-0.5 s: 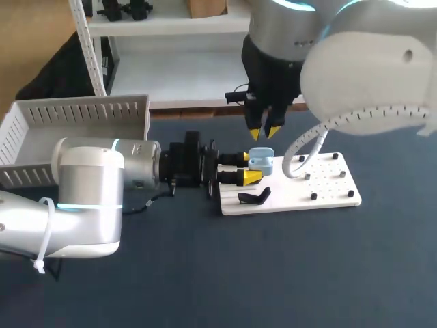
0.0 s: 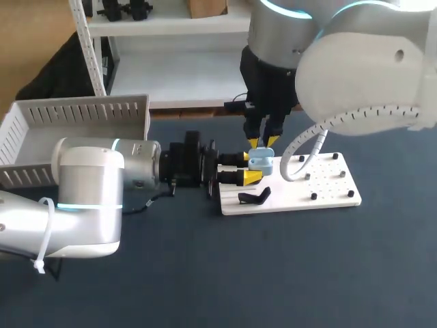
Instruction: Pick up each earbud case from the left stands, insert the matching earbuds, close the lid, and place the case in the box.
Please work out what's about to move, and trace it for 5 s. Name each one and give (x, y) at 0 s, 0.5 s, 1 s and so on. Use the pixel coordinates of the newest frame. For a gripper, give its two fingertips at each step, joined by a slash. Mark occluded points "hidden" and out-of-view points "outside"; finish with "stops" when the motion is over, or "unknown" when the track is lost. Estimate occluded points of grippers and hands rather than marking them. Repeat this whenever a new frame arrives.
light blue earbud: (262, 146) (262, 150) (262, 155) (262, 158) (262, 159) (262, 159) (262, 160) stops
robot's right gripper: (257, 145)/(266, 144) (256, 153)/(264, 152) (258, 155)/(266, 154) (258, 157)/(266, 157) (259, 159)/(266, 158) (259, 159)/(267, 158) (258, 159)/(266, 159) (258, 159)/(266, 159) stops

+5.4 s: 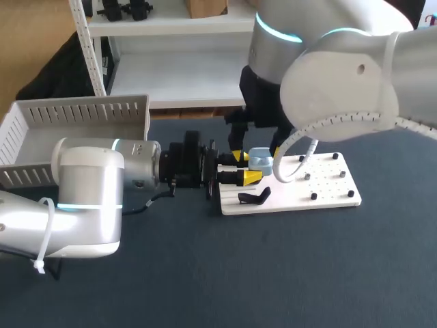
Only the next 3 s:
light blue earbud case: (261, 162) (261, 162) (261, 162) (254, 155) (234, 141) (162, 109) (104, 101)
robot's left gripper: (261, 164)/(261, 173) (261, 164)/(261, 173) (261, 164)/(261, 173) (261, 164)/(261, 173) (234, 136)/(235, 144) (156, 103)/(159, 111) (100, 104)/(106, 109)
robot's right gripper: (241, 157)/(272, 154) (259, 130)/(302, 133) (267, 142)/(308, 147) (263, 146)/(305, 150) (279, 115)/(318, 127) (283, 119)/(322, 131) (282, 119)/(322, 131)

